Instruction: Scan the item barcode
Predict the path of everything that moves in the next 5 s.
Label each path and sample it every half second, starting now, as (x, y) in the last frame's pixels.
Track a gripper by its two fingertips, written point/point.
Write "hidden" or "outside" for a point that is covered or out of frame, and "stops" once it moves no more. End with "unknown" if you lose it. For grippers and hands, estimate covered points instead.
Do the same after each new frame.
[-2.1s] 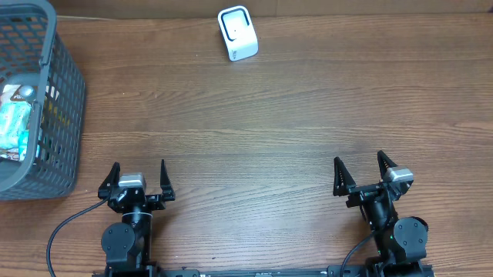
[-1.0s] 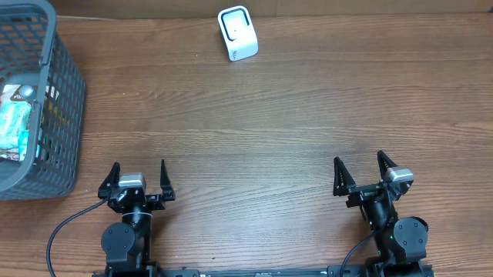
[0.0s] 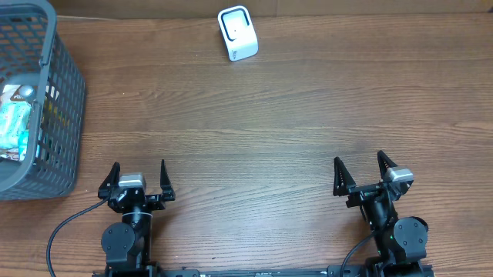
robot's left gripper: (120, 164)/(162, 161) (120, 164)/(162, 161) (123, 157)/(167, 159) (89, 150)/(150, 158) (104, 106)/(159, 118) (108, 60)/(156, 62) outside/(13, 54) outside/(16, 70) outside/(32, 80) (28, 112)/(51, 94) (33, 105)/(43, 97)

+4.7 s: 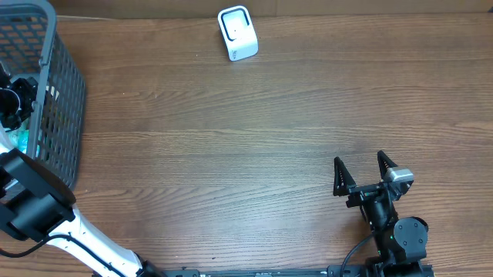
yellow bottle with silver cap: (40, 105) (39, 104) (16, 51) (56, 36) (177, 76) (245, 120) hidden hidden hidden (290, 144) (290, 144)
robot's left gripper: (31, 111)/(51, 95) (31, 103)/(41, 95) outside (34, 32)/(51, 24) (174, 63)/(189, 62) (244, 107)/(257, 107) (272, 133)/(284, 133) (280, 136)/(292, 136) (271, 137)/(308, 138) (266, 79)/(310, 82) (119, 60)/(165, 44)

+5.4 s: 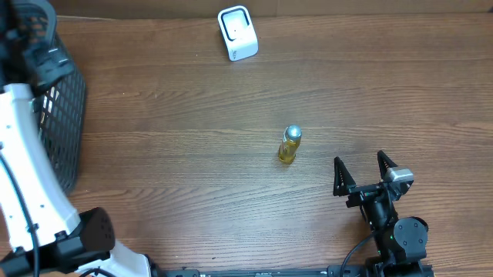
small round jar with green lid: hidden (37, 150) (37, 150) (37, 150) (37, 150) hidden hidden hidden hidden hidden (52, 56)
robot's left gripper: (9, 108)/(51, 73) outside outside/(12, 129) (0, 163)/(31, 129) (13, 161)/(42, 129) (27, 166)/(54, 136) (31, 164)/(54, 139) (35, 162)/(53, 142) (7, 140)/(26, 120) outside (29, 63)/(53, 44)

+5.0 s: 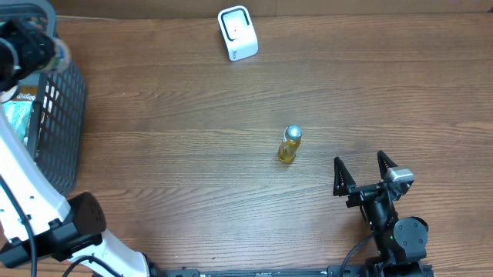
small round jar with green lid: (52, 56) (145, 60) (224, 102) (240, 135) hidden (244, 145) stops
robot's left gripper: (29, 63)/(53, 44) (125, 65)/(150, 50) (214, 102)/(239, 95) (232, 136)/(254, 131) (230, 145)/(257, 139) (228, 127)/(265, 123) (155, 58)/(198, 46) outside/(1, 28) outside outside/(38, 107) outside/(27, 119)

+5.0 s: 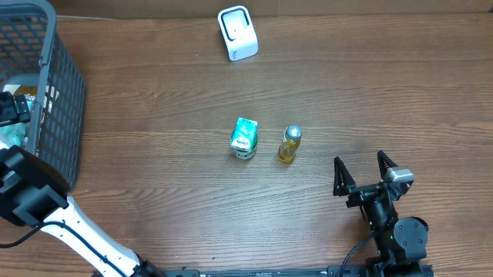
brown and cream snack pouch: (25, 123) (25, 123) (25, 123) (25, 123) (25, 123) (25, 123) (25, 123) (25, 123) (25, 123) (22, 120) (17, 114)
robot's left gripper: outside/(27, 119) outside/(32, 111) (12, 123)/(49, 119) (9, 123)/(48, 118) outside/(39, 115) (7, 126)/(47, 120) outside/(40, 100) outside/(36, 113) (11, 140)/(52, 132) (26, 141)/(37, 139) (24, 121)/(30, 119)

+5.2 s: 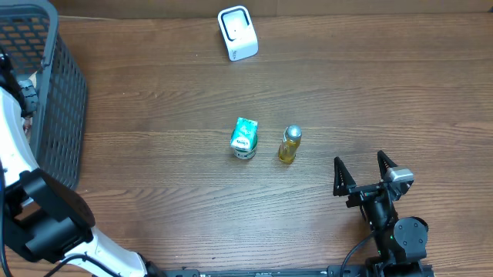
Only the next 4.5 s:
brown and cream snack pouch: (15, 112) (4, 104) hidden (43, 62) (143, 104) (150, 135) (156, 147) stops
light teal wipes packet: hidden hidden hidden hidden hidden (145, 137) (149, 150) (150, 151) (151, 152) (157, 150)
robot's left gripper: (12, 110)/(18, 108) (8, 105)/(10, 104) outside (57, 40)/(57, 40) (141, 107)/(141, 107) (146, 141)/(146, 141) (147, 154)/(169, 153) (133, 131)/(173, 126) (141, 150)/(177, 142) (156, 146)/(165, 144)

